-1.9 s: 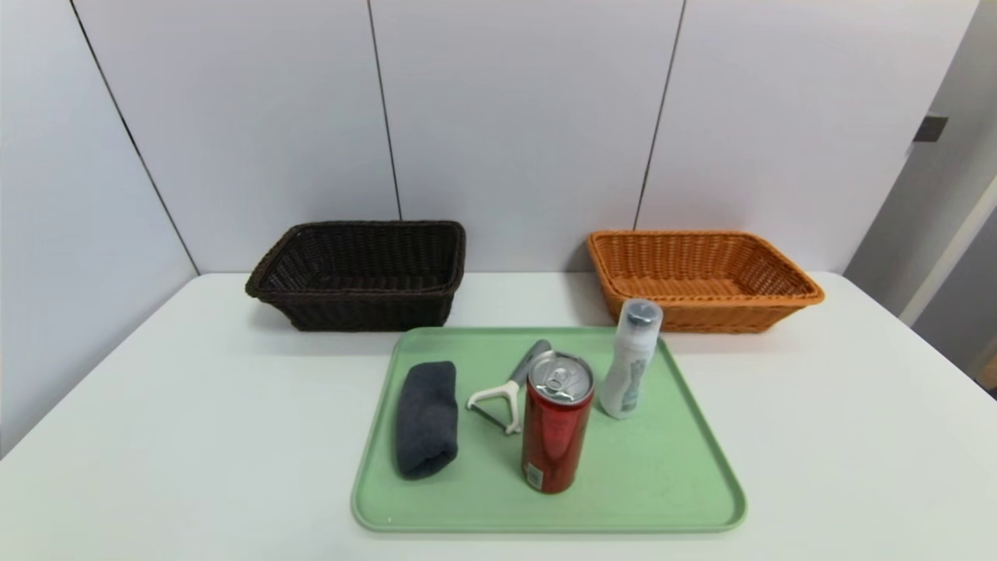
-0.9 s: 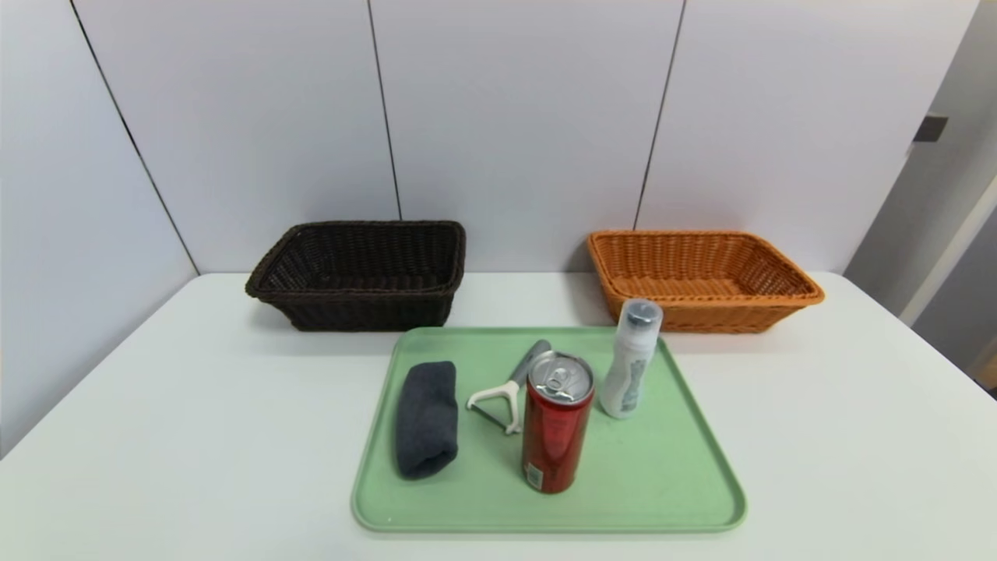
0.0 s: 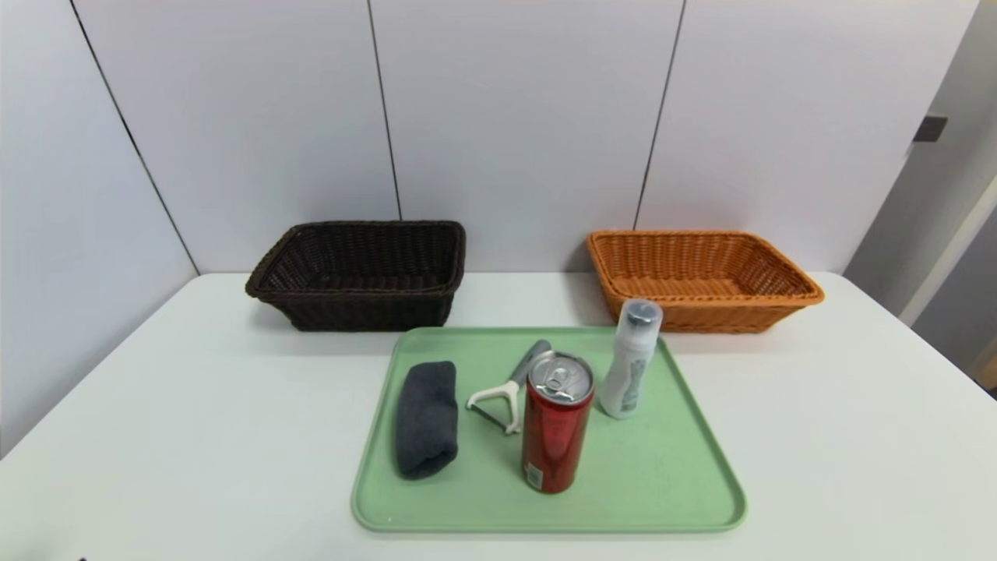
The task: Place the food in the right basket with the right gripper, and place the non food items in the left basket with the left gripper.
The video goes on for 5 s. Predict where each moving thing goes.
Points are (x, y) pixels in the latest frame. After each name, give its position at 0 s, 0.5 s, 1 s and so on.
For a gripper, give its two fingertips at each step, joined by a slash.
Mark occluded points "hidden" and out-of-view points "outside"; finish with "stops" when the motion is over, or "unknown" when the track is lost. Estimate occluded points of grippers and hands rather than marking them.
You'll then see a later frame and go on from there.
robot's left gripper: outside (41, 403)/(141, 412) (115, 390)/(201, 399) (161, 391)/(239, 412) (172, 383)/(249, 402) (174, 382)/(251, 401) (171, 385)/(249, 403) (168, 386)/(247, 403) stops
robot's right gripper: outside outside (936, 447)/outside (851, 473)/(903, 422) (747, 506)/(781, 420) (649, 513)/(686, 421) (551, 468)/(609, 391) (516, 437)/(579, 371) (509, 424)/(573, 363) (524, 407)/(561, 373) (522, 401)/(559, 368)

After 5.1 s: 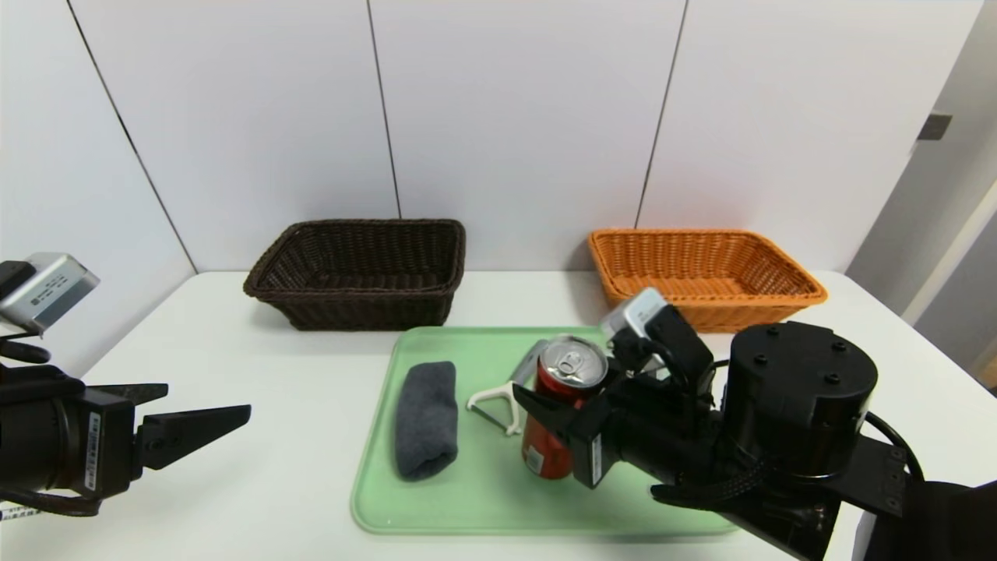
red soda can: (562, 408) (561, 364) (569, 287) (605, 213) (674, 164) (725, 167) (735, 189) (731, 213) (725, 233) (716, 244) (707, 254)
robot's right gripper: (522, 393)/(559, 360) (520, 348)/(560, 318) (529, 256)/(572, 235) (568, 174)/(612, 161) (643, 114)/(686, 109) (706, 126)/(748, 124) (727, 159)/(766, 158) (728, 179)/(764, 178) (707, 207)/(741, 206) (697, 214)/(730, 212) (687, 219)/(732, 217)

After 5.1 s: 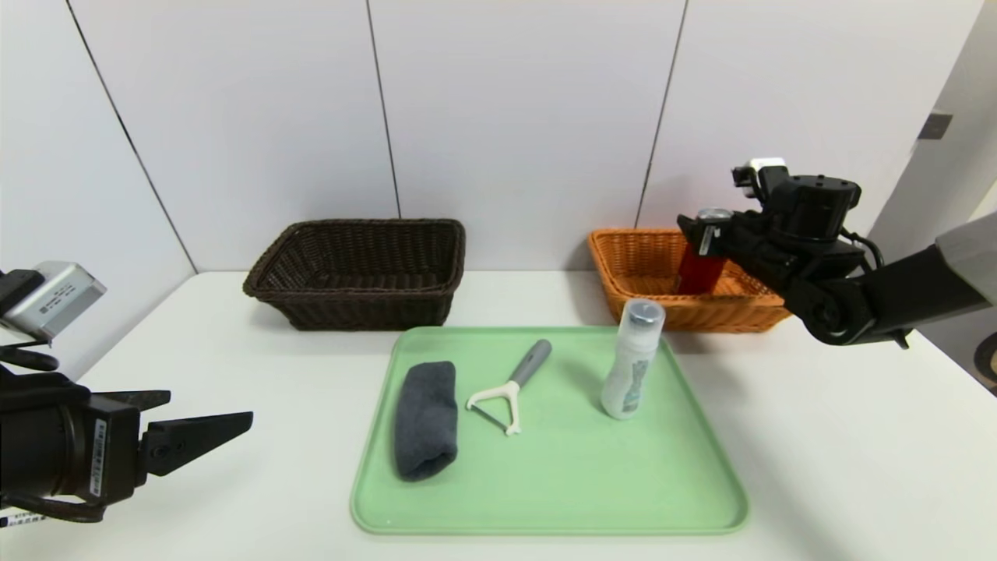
robot's left gripper: (169, 399)/(247, 415) (168, 399)/(246, 415) (164, 397)/(243, 413) (156, 390)/(235, 401) (156, 373)/(234, 385) (160, 365)/(238, 381) (187, 340)/(262, 363) (321, 296)/(381, 330) (449, 298)/(513, 345) (532, 328)/(598, 391) (582, 341)/(645, 405)
robot's right gripper: (686, 220)/(733, 217) (691, 213)/(749, 210) (722, 210)/(789, 206) (791, 173)/(875, 170) (851, 181)/(947, 178) (904, 269)/outside (906, 336)/outside (894, 380)/(980, 354) (901, 425)/(982, 389) (903, 418)/(985, 383) (907, 404)/(989, 370)

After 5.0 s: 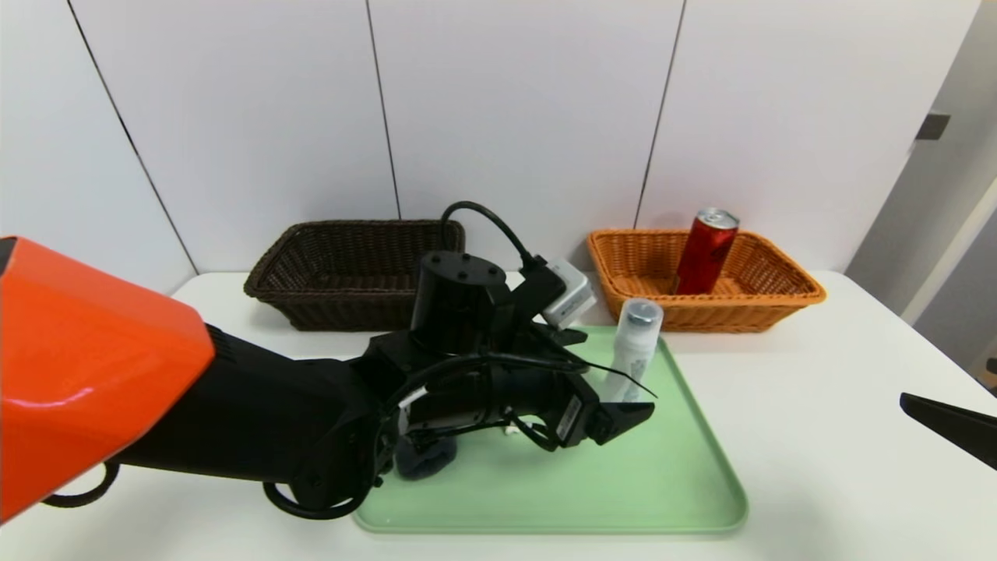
white plastic bottle: (631, 360) (631, 360) (631, 360) (633, 362) (643, 368) (601, 292) (456, 188) (351, 168) (312, 194) (311, 227) (314, 237)
robot's left gripper: (582, 341)/(645, 405) (609, 336)/(672, 397) (626, 333)/(689, 390) (640, 336)/(689, 379) (650, 344)/(673, 364) (620, 282)/(644, 298) (470, 172)/(491, 179) (352, 146)/(371, 149) (310, 174)/(329, 176) (308, 209)/(326, 211) (315, 223)/(332, 225)
robot's right gripper: (907, 404)/(989, 370) (911, 402)/(995, 369) (912, 399)/outside (912, 399)/outside (915, 398)/outside (920, 394)/outside (919, 386)/outside (915, 383)/outside (911, 381)/(995, 354) stops

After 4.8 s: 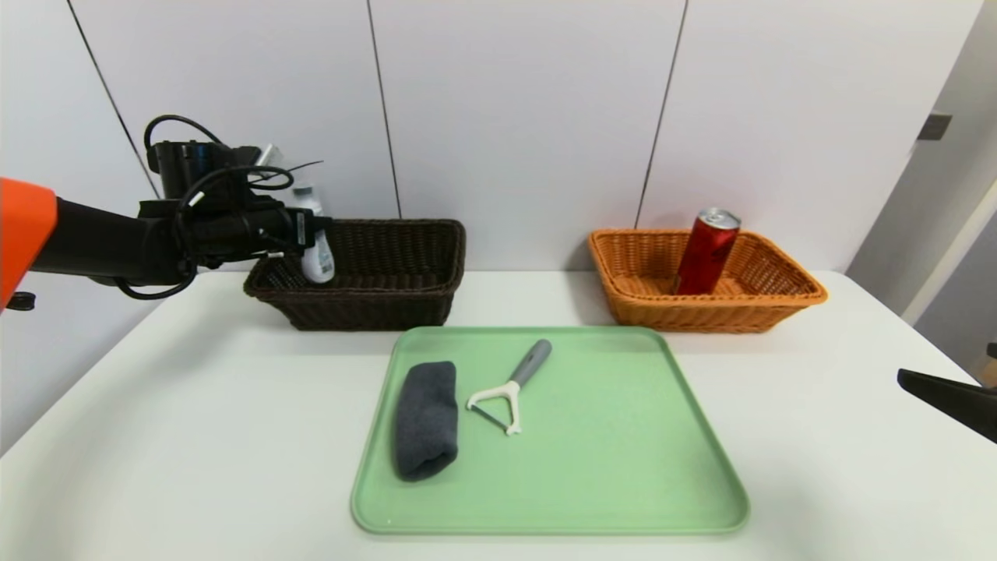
white plastic bottle: (312, 235) (318, 241) (321, 254) (321, 254) (321, 254) (321, 254) (321, 254) hidden (321, 254) stops
robot's left gripper: (313, 219)/(330, 221) (318, 225)/(335, 226) (312, 231)/(342, 233) (294, 222)/(337, 226) (249, 178)/(304, 182) (196, 163)/(260, 160) (279, 210)/(341, 208) (421, 280)/(493, 308) (505, 330)/(580, 367) (526, 337)/(598, 368) (523, 351)/(593, 379)

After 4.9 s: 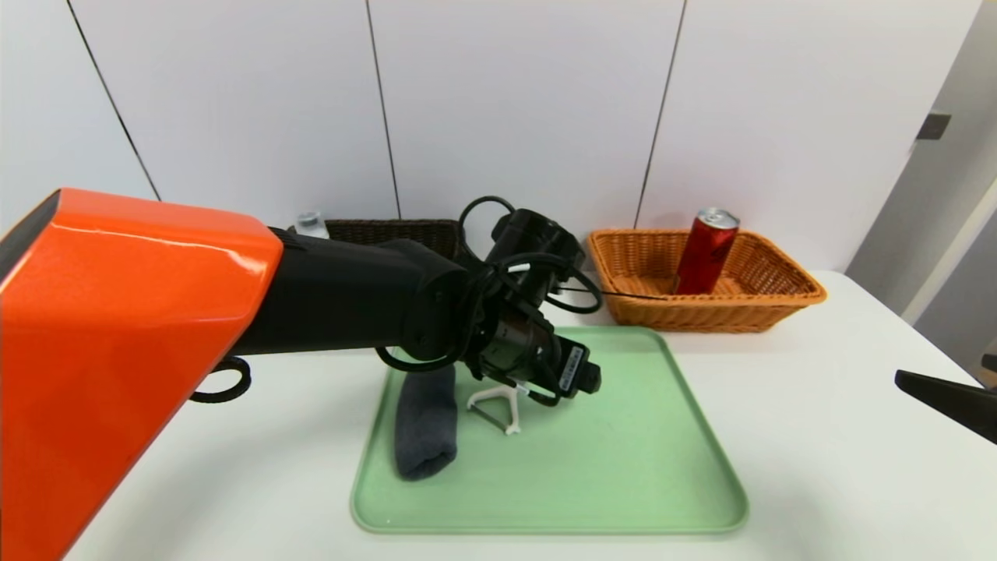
grey and white peeler: (511, 386) (511, 386) (511, 386) (511, 386) (511, 386) (511, 386) (511, 385) (514, 360) (466, 283) (407, 227) (374, 225)
robot's left gripper: (525, 351)/(595, 380) (520, 342)/(589, 369) (504, 338)/(569, 360) (502, 347)/(567, 369) (500, 353)/(564, 375) (507, 358)/(554, 375) (525, 365)/(535, 369) (532, 336)/(542, 339) (511, 245)/(523, 249) (413, 196)/(422, 201) (393, 199)/(399, 204)

